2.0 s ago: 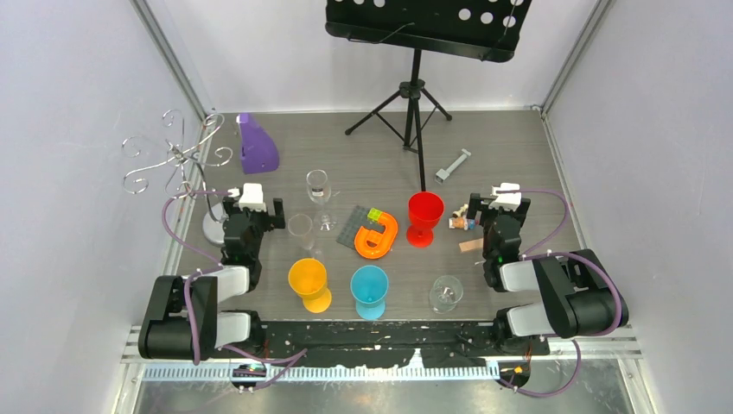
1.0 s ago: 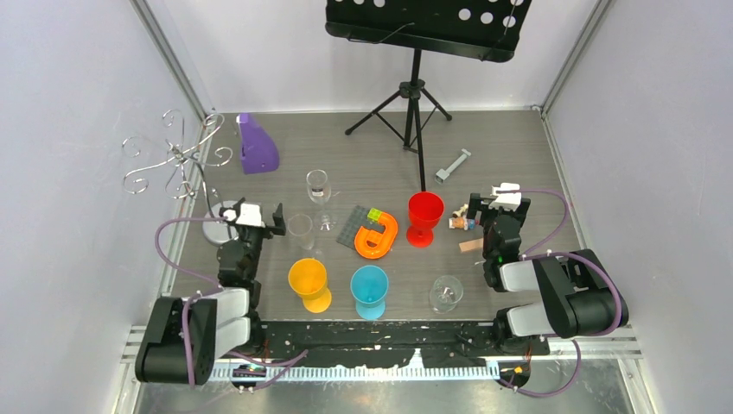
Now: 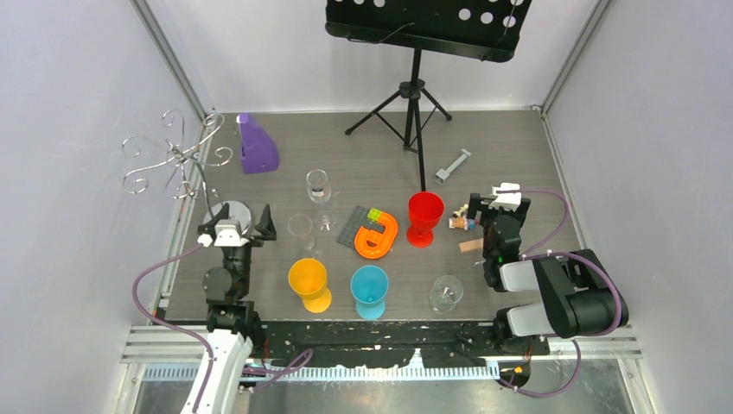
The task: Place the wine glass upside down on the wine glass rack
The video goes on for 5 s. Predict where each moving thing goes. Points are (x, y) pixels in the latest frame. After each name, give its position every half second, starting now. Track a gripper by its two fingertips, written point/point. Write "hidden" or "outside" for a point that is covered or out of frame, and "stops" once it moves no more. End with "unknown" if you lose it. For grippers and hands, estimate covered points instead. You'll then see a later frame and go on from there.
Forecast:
robot's left gripper: (229, 205)/(266, 205) (235, 215)/(269, 213) (226, 211)/(259, 206) (224, 211)/(255, 206) (223, 215)/(252, 206) (228, 212)/(258, 206) (214, 212)/(250, 206) (196, 195)/(234, 184) (169, 177)/(207, 157) (162, 172)/(194, 152) (163, 167)/(189, 145)
robot's right gripper: (481, 195)/(513, 199) (481, 195)/(513, 199) (481, 195)/(513, 199) (481, 195)/(513, 199) (481, 195)/(514, 199) (496, 169)/(530, 179) (476, 152)/(510, 161) (422, 160)/(455, 158) (421, 172)/(455, 169) (421, 182)/(454, 177) (420, 186)/(452, 180)

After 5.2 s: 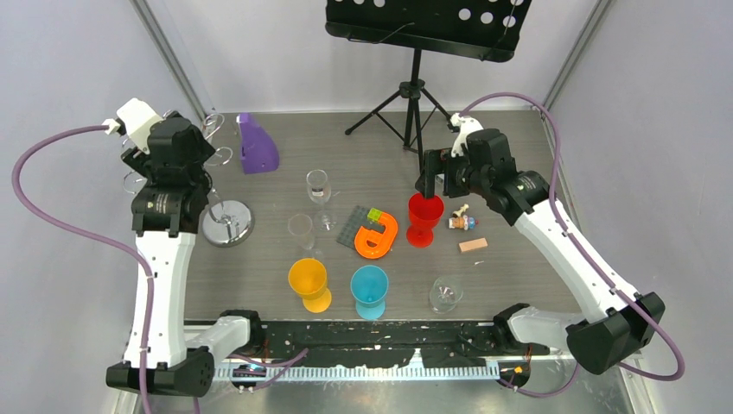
robot's left gripper: (162, 165)/(188, 142) (158, 161)/(182, 140) (161, 158)/(172, 149) (168, 151)/(169, 151) (172, 154)/(173, 154) (177, 156)/(178, 155) (180, 156)/(180, 155) (163, 131)/(164, 131) (147, 146)/(170, 131) (161, 156)/(176, 147) (169, 159)/(178, 154)

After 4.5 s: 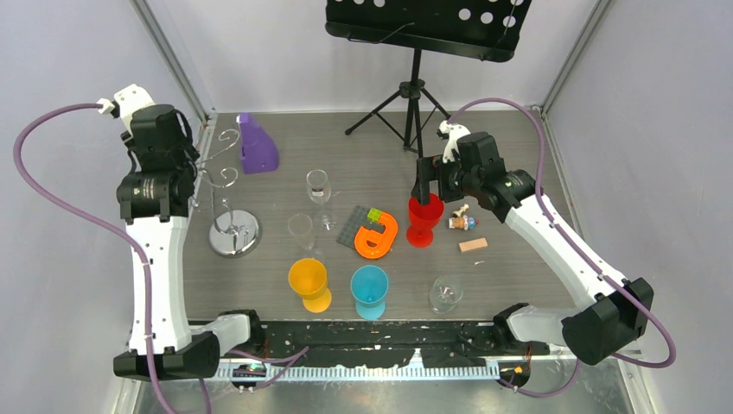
robot's left gripper: (161, 156)/(175, 147) (169, 159)/(177, 153) (177, 157)/(178, 156) (176, 159)/(177, 159) (175, 155)/(176, 154) (178, 154)/(179, 154) (182, 153)/(183, 153) (185, 150)/(186, 150) (176, 135)/(178, 134) (183, 158)/(200, 149) (192, 153)/(193, 153)

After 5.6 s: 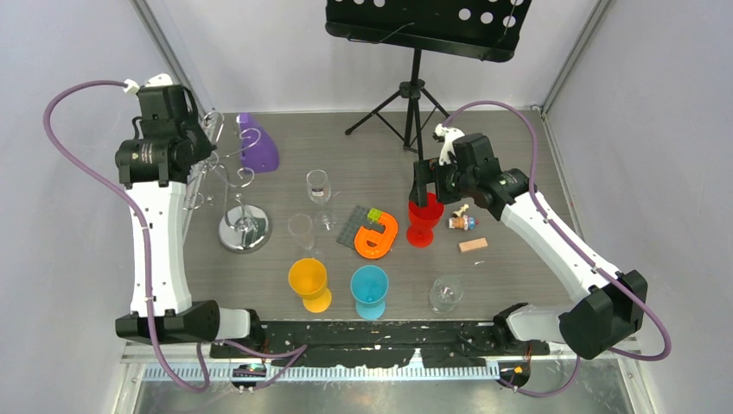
robot's left gripper: (199, 149)/(200, 148) (211, 125)/(212, 125) (209, 118)/(212, 117) (169, 167)/(194, 154) (154, 234)/(180, 219) (139, 264)/(164, 247) (142, 277)/(166, 260) (146, 279)/(170, 262) (147, 280)/(171, 264) (147, 282)/(172, 266) (151, 281)/(168, 270)
robot's right gripper: (412, 199)/(442, 192) (412, 199)/(442, 192) (412, 199)/(442, 192) (389, 150)/(422, 138) (279, 123)/(312, 107) (208, 163)/(240, 149) (206, 154)/(237, 140) (204, 161)/(229, 145) (204, 155)/(225, 141) (208, 149)/(218, 142) (212, 146)/(213, 145)

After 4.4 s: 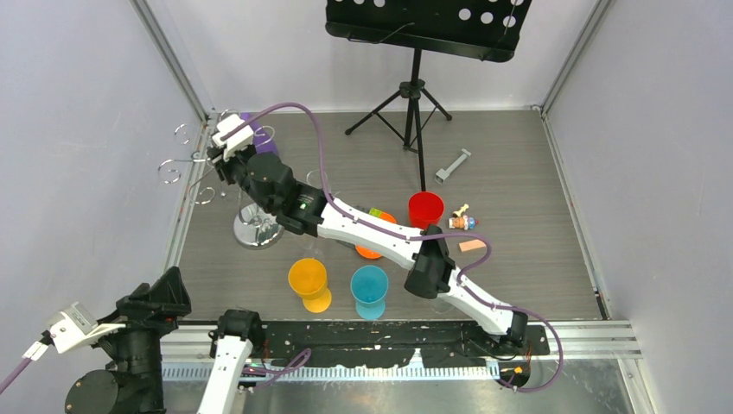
robot's right gripper: (207, 149)/(219, 141) (211, 146)/(212, 145) (212, 146)/(213, 145) (217, 141)/(218, 140) (224, 134)/(225, 134) (224, 134)/(225, 133) (217, 128)/(229, 120) (214, 130)/(230, 119) (209, 137)/(225, 125) (213, 145)/(225, 134) (219, 138)/(220, 138)

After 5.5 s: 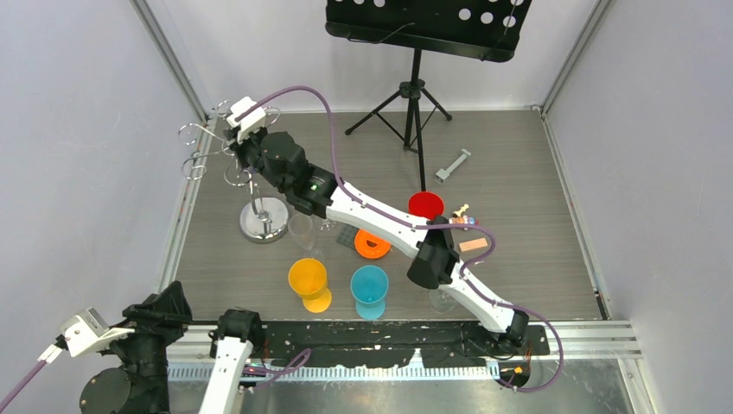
chrome wire wine glass rack: (238, 173) (239, 173) (239, 173) (239, 174) (238, 175) (238, 175) (241, 173) (247, 169) (260, 157) (273, 148) (285, 140)
robot's right gripper: (227, 129)/(228, 129) (230, 127)/(231, 126) (230, 127)/(231, 126) (223, 134)/(224, 134) (221, 137)/(222, 136) (222, 135)/(223, 134) (223, 133)/(224, 133) (232, 124)/(233, 124) (245, 113)/(246, 112) (259, 101)/(259, 100) (280, 82)/(281, 81)

